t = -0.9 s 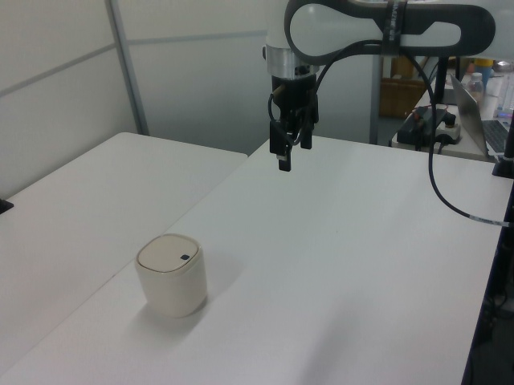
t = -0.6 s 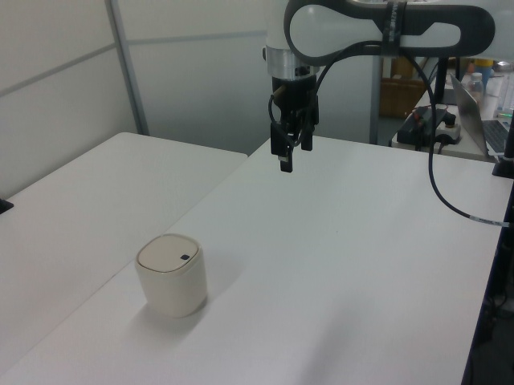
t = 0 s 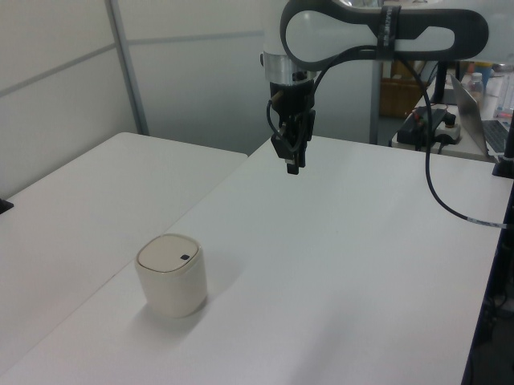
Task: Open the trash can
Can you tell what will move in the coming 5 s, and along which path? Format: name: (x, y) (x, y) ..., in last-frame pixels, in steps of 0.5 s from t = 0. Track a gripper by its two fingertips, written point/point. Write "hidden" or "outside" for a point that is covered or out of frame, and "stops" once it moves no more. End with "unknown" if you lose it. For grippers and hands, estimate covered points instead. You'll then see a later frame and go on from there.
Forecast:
cream trash can lid: (168, 253) (168, 253) (168, 253) (168, 253) (168, 253) (168, 255) (168, 255) (160, 239) (150, 230) stops
gripper: (300, 166)/(293, 173) (296, 171)/(296, 171) (267, 193)/(266, 193) (218, 222)/(218, 222) (189, 239)/(189, 239) (179, 258)/(179, 258) (178, 259)/(178, 260) (166, 241)/(166, 241) (185, 209)/(185, 210) (245, 180)/(245, 180) (257, 178)/(257, 178)

